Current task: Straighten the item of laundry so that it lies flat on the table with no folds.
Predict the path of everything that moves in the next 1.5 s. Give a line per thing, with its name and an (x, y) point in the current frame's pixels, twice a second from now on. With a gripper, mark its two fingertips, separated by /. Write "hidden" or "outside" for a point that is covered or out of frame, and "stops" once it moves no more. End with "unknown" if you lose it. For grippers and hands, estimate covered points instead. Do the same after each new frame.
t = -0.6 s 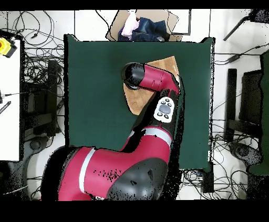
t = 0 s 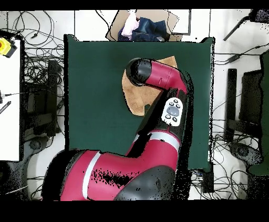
gripper: (146, 69)/(153, 73) (153, 65)/(159, 70) (162, 68)/(170, 72) (166, 80)/(174, 84)

